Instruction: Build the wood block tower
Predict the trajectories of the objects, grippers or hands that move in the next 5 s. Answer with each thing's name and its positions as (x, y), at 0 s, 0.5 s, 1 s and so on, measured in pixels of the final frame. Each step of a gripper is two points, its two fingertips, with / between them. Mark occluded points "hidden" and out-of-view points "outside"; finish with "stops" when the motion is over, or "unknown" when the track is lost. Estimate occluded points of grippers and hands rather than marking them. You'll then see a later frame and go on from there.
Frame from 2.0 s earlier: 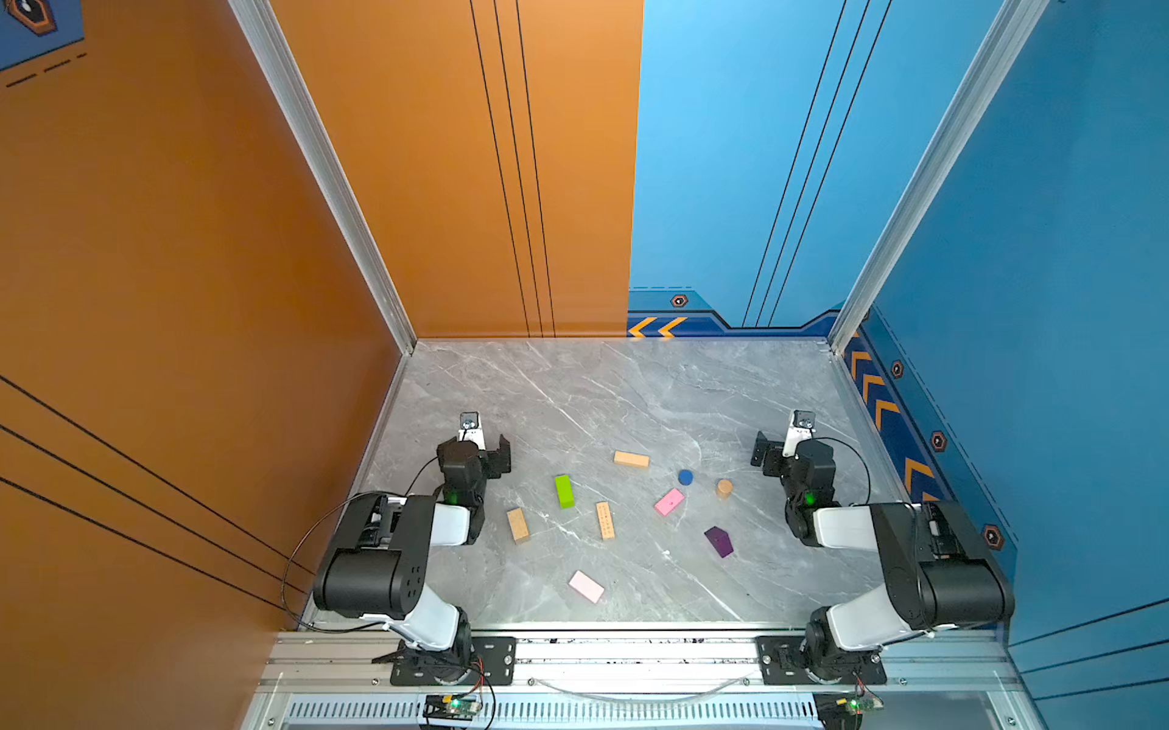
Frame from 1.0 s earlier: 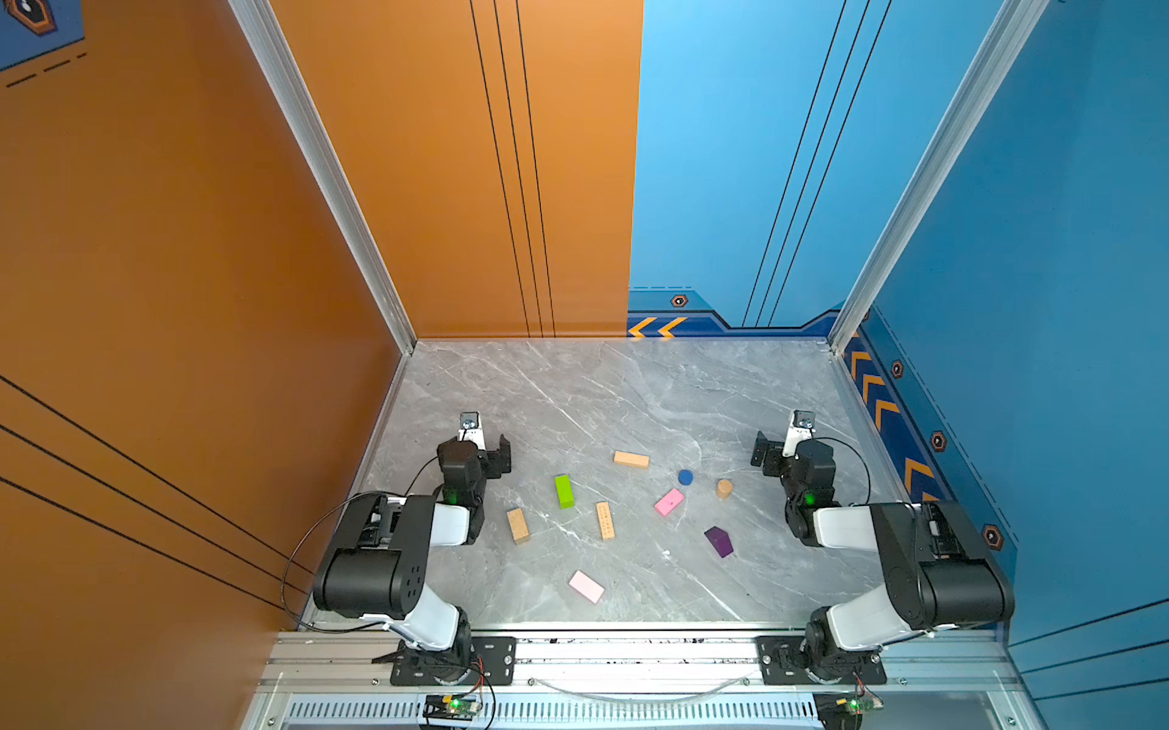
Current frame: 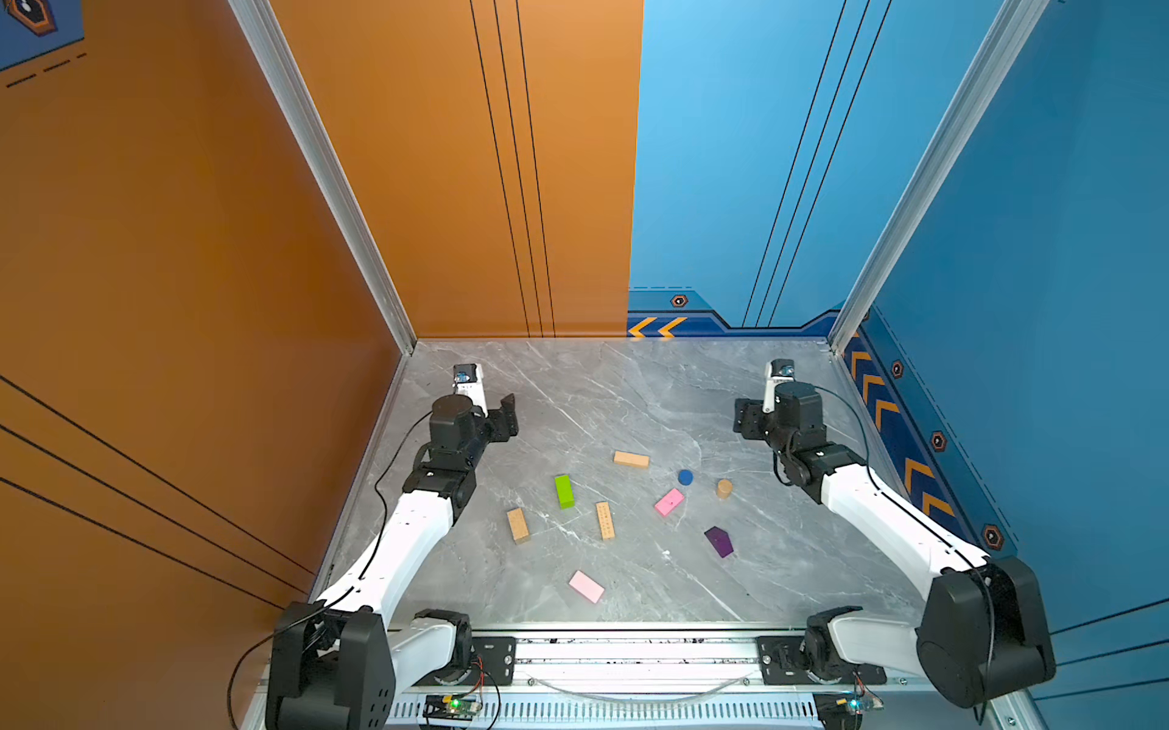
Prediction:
robot's left gripper: (478, 399)/(515, 398) (573, 426)/(594, 426) (610, 450)/(616, 450) (611, 456)/(611, 456) (610, 459)/(610, 459) (610, 458)/(610, 458) (609, 458)/(609, 458) (608, 459)/(608, 459) (608, 460)/(608, 460) (603, 462)/(603, 462) (592, 449)/(592, 449)
robot's right gripper: (735, 403)/(772, 404) (670, 442)/(694, 442) (650, 459)/(651, 459) (652, 463)/(654, 464) (656, 467)/(657, 468) (653, 464)/(654, 464) (651, 462)/(653, 462) (650, 460)/(650, 460) (649, 459)/(650, 459) (655, 459)/(656, 460) (642, 469)/(643, 469)

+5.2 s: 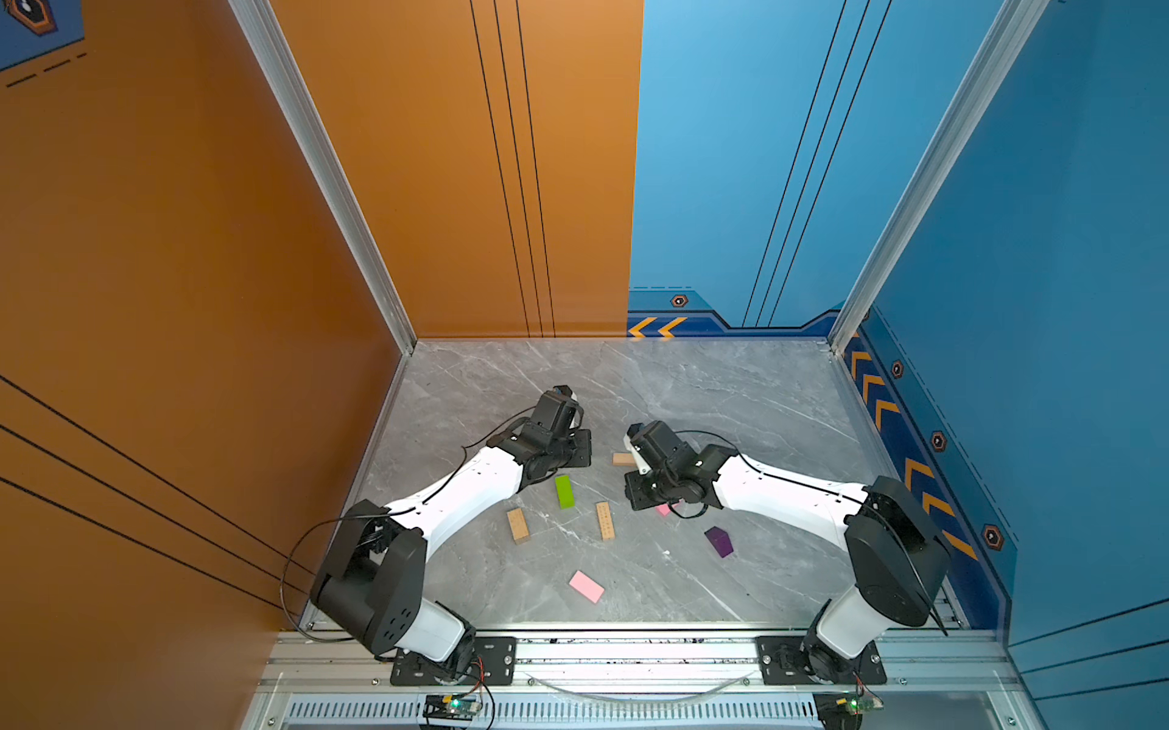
long wooden plank: (605, 520) hidden hidden hidden (608, 508) (609, 502) (610, 502) stops
robot's left gripper: (583, 447)/(583, 447) (557, 456)/(558, 456) (548, 457)/(550, 457) (548, 458)/(549, 458) (549, 461)/(551, 461) (560, 468)/(562, 468) (585, 480)/(586, 480) (586, 496)/(586, 496) (585, 504)/(585, 504) (589, 505)/(589, 505) (595, 502)/(595, 502)
robot's right gripper: (626, 494)/(632, 493) (599, 535)/(618, 524) (599, 537)/(621, 523) (603, 531)/(624, 518) (613, 519)/(634, 507) (621, 511)/(643, 499) (640, 500)/(641, 499) stops

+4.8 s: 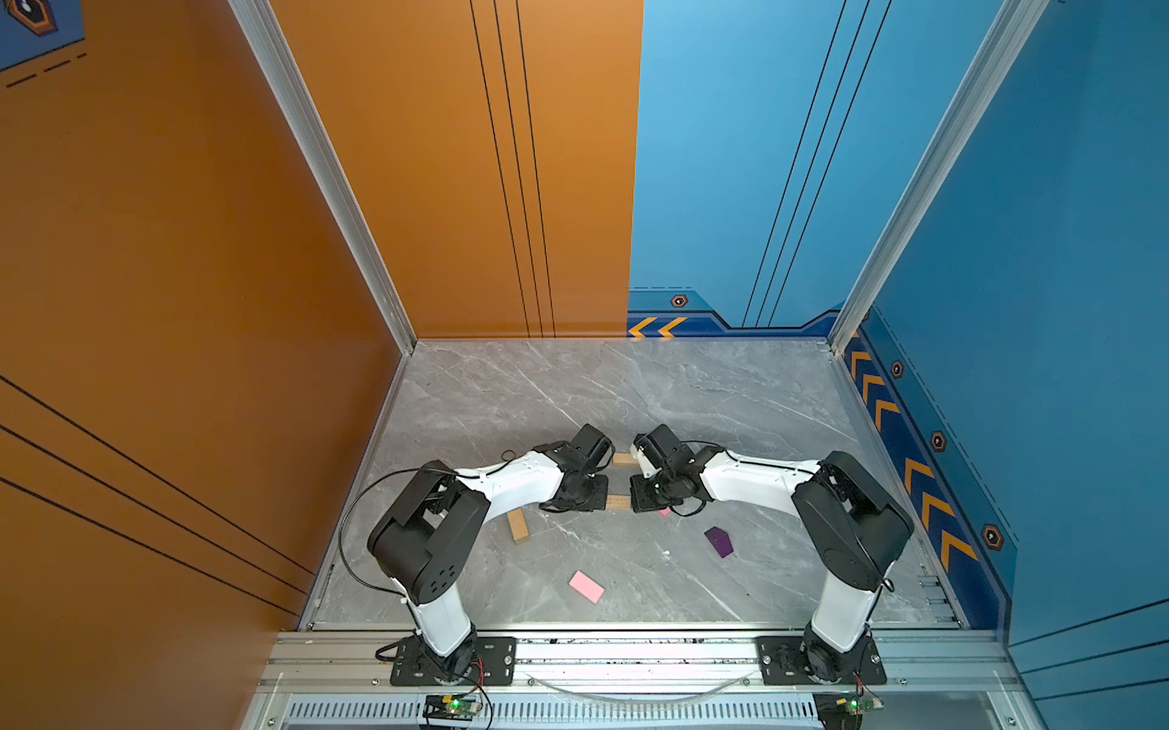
long wooden plank: (617, 502) (623, 499) (630, 493) (636, 484) (634, 473) stops
robot's left gripper: (594, 503)/(594, 503) (599, 499)/(599, 499) (608, 492)/(608, 492) (614, 482)/(614, 482) (613, 474)/(613, 474) (613, 470)/(613, 470) stops
robot's right gripper: (633, 502)/(634, 502) (637, 502)/(638, 502) (645, 494)/(647, 494) (650, 484)/(651, 485) (648, 475)/(649, 475) stops

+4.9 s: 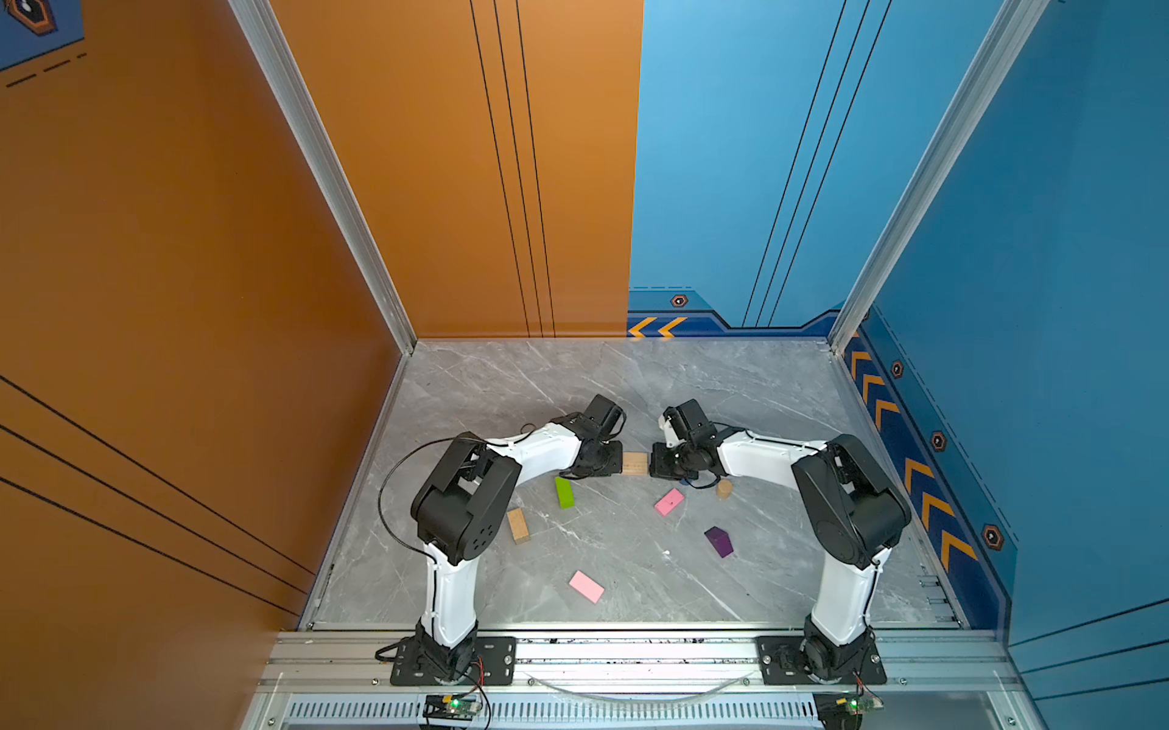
robot's left gripper: (608, 468)/(609, 468) (601, 466)/(601, 466) (588, 476)/(588, 476) (575, 465)/(576, 464) (562, 475)/(571, 474) (532, 482)/(551, 480) (499, 494)/(520, 488) (484, 500)/(504, 492) stops
robot's right gripper: (651, 469)/(652, 469) (657, 470)/(658, 471) (667, 469)/(668, 469) (682, 472)/(687, 472) (678, 501)/(697, 501) (641, 493)/(666, 491) (576, 490)/(603, 480) (554, 501)/(580, 488) stops

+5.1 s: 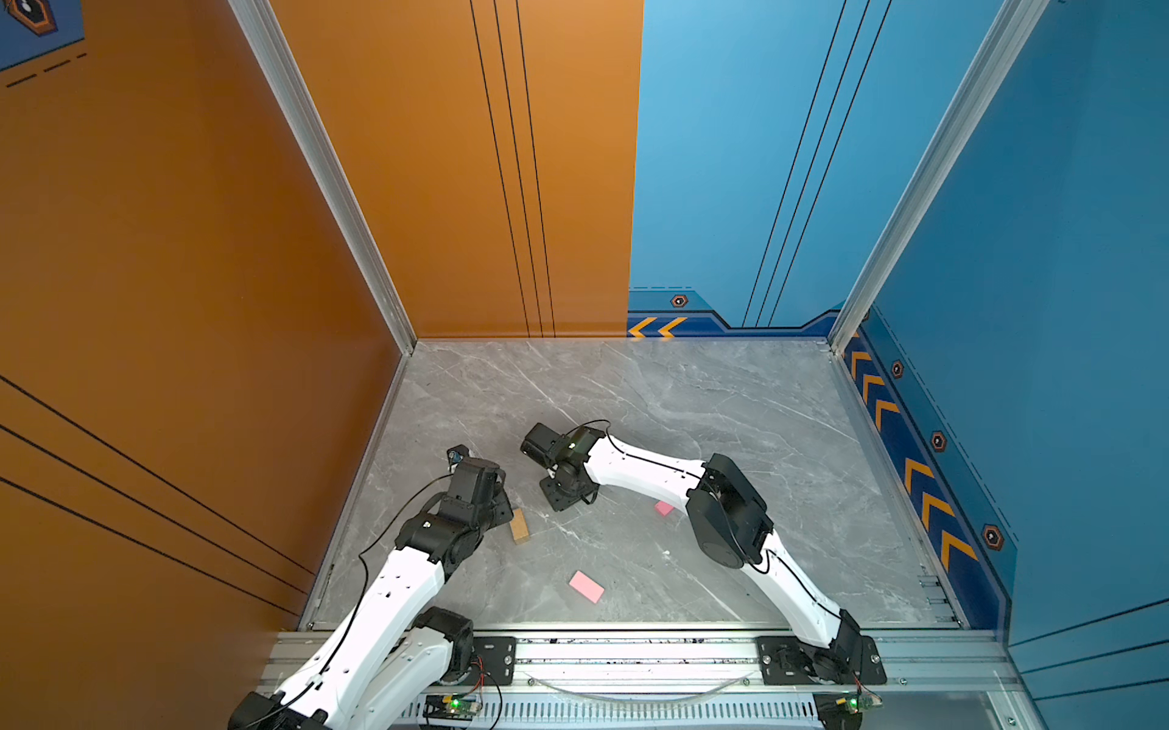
robot's right gripper: (559, 500)/(572, 492) (564, 498)/(576, 492) (610, 474)/(623, 470) (627, 467)/(641, 466) (634, 462)/(648, 463) (635, 467)/(648, 468) (632, 467)/(645, 468) (633, 466)/(646, 466) (631, 465)/(646, 466) (630, 464)/(648, 465) (624, 460)/(656, 461)

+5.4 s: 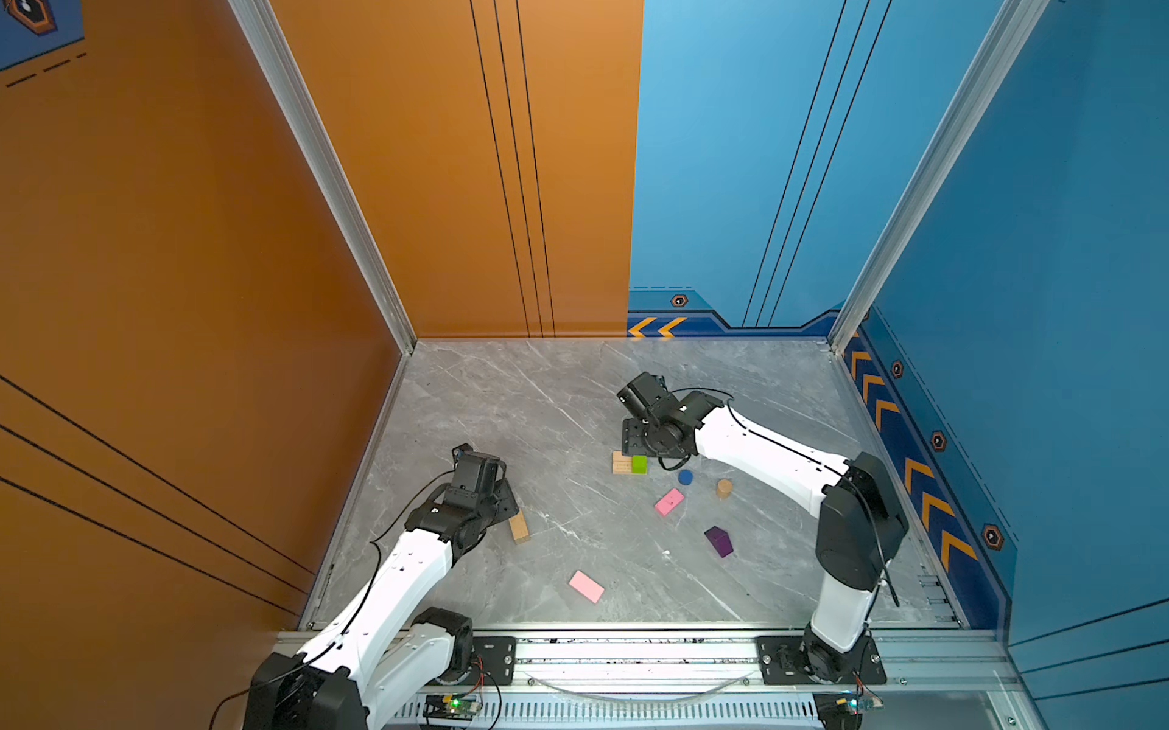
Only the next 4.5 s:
robot's left gripper: (484, 507)/(510, 495) (495, 522)/(526, 510) (500, 535)/(526, 526) (511, 533)/(526, 528) (521, 519)/(534, 516) (572, 462)/(585, 461) (608, 452)/(620, 452) (617, 457)/(629, 457) stops
robot's right gripper: (629, 442)/(662, 444) (656, 450)/(688, 455) (662, 451)/(692, 458) (664, 453)/(693, 460) (665, 452)/(694, 460) (670, 453)/(699, 461) stops

